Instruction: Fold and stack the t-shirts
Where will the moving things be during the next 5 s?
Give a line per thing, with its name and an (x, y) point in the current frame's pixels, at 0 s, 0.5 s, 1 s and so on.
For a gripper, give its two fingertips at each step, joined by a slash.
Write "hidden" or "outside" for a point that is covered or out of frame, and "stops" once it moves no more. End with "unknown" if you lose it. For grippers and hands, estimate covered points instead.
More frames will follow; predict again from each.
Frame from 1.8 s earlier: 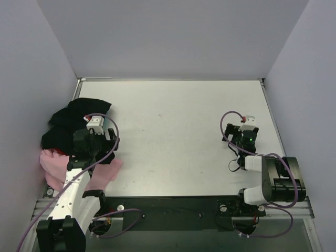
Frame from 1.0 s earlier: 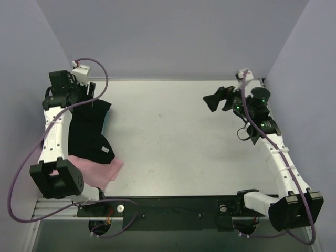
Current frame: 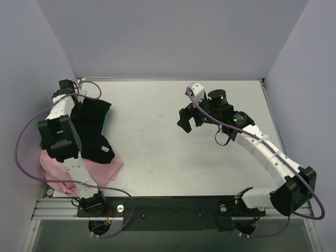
black t-shirt: (81, 131) (80, 93) (141, 95) (188, 129) (187, 145) (185, 145) (181, 143) (174, 139) (170, 137) (175, 137) (176, 126)
robot's left gripper: (71, 121)/(71, 121) (56, 58)/(56, 58) (151, 56)/(151, 56) (165, 95)/(165, 95) (130, 93)/(140, 95) (99, 83)/(110, 84) (99, 88)/(109, 89) (82, 70)/(98, 73) (136, 115)/(142, 122) (125, 143)/(130, 151) (122, 125)/(122, 125)
robot's right gripper: (177, 123)/(192, 110) (171, 115)/(185, 101) (187, 93)/(207, 84) (207, 115)/(227, 111) (184, 154)/(197, 145) (180, 178)/(185, 166) (163, 160)/(164, 159) (207, 75)/(208, 75) (233, 125)/(233, 126) (241, 130)/(242, 131) (251, 112)/(252, 114)

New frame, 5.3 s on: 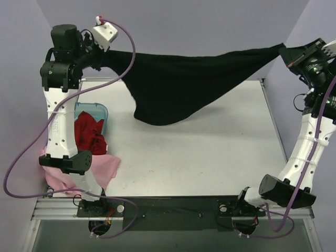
black t-shirt: (180, 80) (176, 114) (180, 125) (180, 125) (180, 125) (184, 121) (189, 110) (187, 82) (194, 63) (189, 100) (179, 131)
robot's left gripper: (106, 54)/(106, 54) (122, 123)/(122, 123) (129, 152)/(129, 152) (126, 150)/(126, 150) (126, 145)/(126, 145) (119, 130)/(119, 130) (111, 95)/(111, 95) (114, 40)/(114, 40) (115, 25)/(115, 25) (127, 123)/(127, 123) (123, 159)/(123, 159)
robot's right gripper: (281, 50)/(282, 51) (244, 119)/(245, 121) (236, 132)/(248, 142) (218, 130)/(227, 132) (214, 131)/(215, 131) (233, 110)/(234, 111) (258, 88)/(260, 88) (254, 22)/(256, 23) (269, 10)/(271, 10) (216, 131)/(218, 132) (214, 176)/(216, 177)

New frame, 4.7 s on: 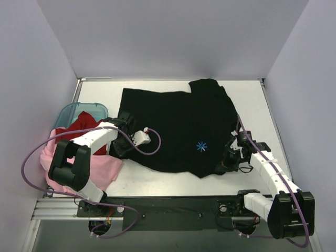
black t-shirt: (178, 130) (179, 133) (179, 135) (180, 138) (180, 141) (181, 140) (184, 134) (186, 127) stops
robot's left gripper: (123, 155)/(123, 155) (123, 163)/(123, 163) (127, 150)/(127, 150) (121, 167)/(121, 167) (121, 166)/(121, 166) (123, 167)/(123, 167) (140, 159)/(140, 159) (135, 160)/(137, 170) (122, 167)/(125, 176) (124, 169)/(124, 169) (124, 167)/(124, 167)
robot's right gripper: (215, 169)/(216, 170) (218, 175)/(219, 176) (223, 163)/(224, 164) (210, 190)/(224, 196) (218, 168)/(231, 174) (234, 137)/(240, 141) (237, 103)/(242, 108) (253, 112)/(262, 119) (245, 144)/(252, 150) (244, 150)/(247, 152) (243, 148)/(248, 151)

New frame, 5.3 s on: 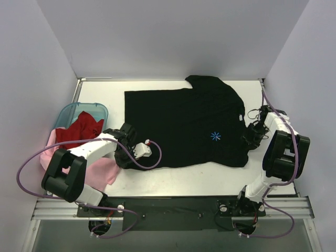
black t-shirt: (187, 125) (187, 125) (187, 125) (187, 125) (187, 120) (187, 115) (187, 114) stops
robot's left gripper: (124, 167)/(124, 167) (124, 167)/(124, 167) (125, 167)/(125, 167) (124, 166)/(124, 166) (123, 141)/(123, 141) (124, 132)/(124, 132) (124, 132)/(124, 132) (123, 128)/(123, 128) (122, 127)/(122, 127) (123, 115)/(130, 122) (133, 134)/(135, 145)
robot's right gripper: (239, 147)/(244, 150) (239, 149)/(245, 152) (235, 153)/(242, 156) (244, 151)/(245, 152) (243, 119)/(245, 119) (231, 100)/(232, 100) (229, 95)/(230, 95) (231, 94)/(232, 94) (232, 92)/(234, 92) (243, 106)/(253, 110) (243, 131)/(251, 139)

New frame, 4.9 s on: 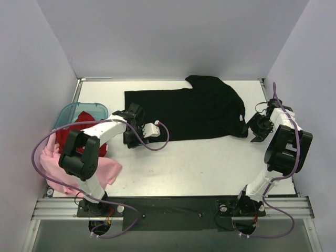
black t-shirt: (187, 112) (187, 112) (190, 121) (191, 133) stops
robot's left gripper: (133, 136)/(135, 147) (133, 141)/(133, 141) (127, 145)/(127, 145) (120, 160)/(120, 166) (163, 118)/(165, 123) (217, 121)/(218, 129) (221, 124)/(222, 131) (218, 130)/(218, 130) (216, 125)/(216, 126) (215, 125)/(215, 125) (209, 119)/(209, 119)
robot's right gripper: (243, 133)/(251, 141) (242, 132)/(245, 138) (250, 145)/(251, 147) (252, 163)/(256, 172) (254, 136)/(257, 139) (241, 154)/(242, 155) (242, 157)/(243, 158) (242, 157)/(243, 158) (244, 158)/(245, 159) stops

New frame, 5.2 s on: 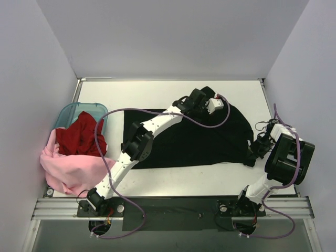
robot's left gripper: (208, 122)/(208, 122) (207, 108)/(210, 114) (210, 133)/(212, 137) (203, 141)/(205, 145) (204, 140)/(206, 144) (208, 114)/(211, 118) (203, 119)/(208, 123) (201, 117)/(201, 117) (207, 116)/(211, 119) (207, 118)/(211, 122) (205, 121)/(209, 125)
robot's right gripper: (246, 159)/(247, 160) (243, 122)/(246, 124) (230, 121)/(235, 124) (233, 113)/(234, 114) (231, 112)/(237, 116) (241, 131)/(243, 132) (239, 148)/(240, 149) (246, 153)/(247, 155) stops

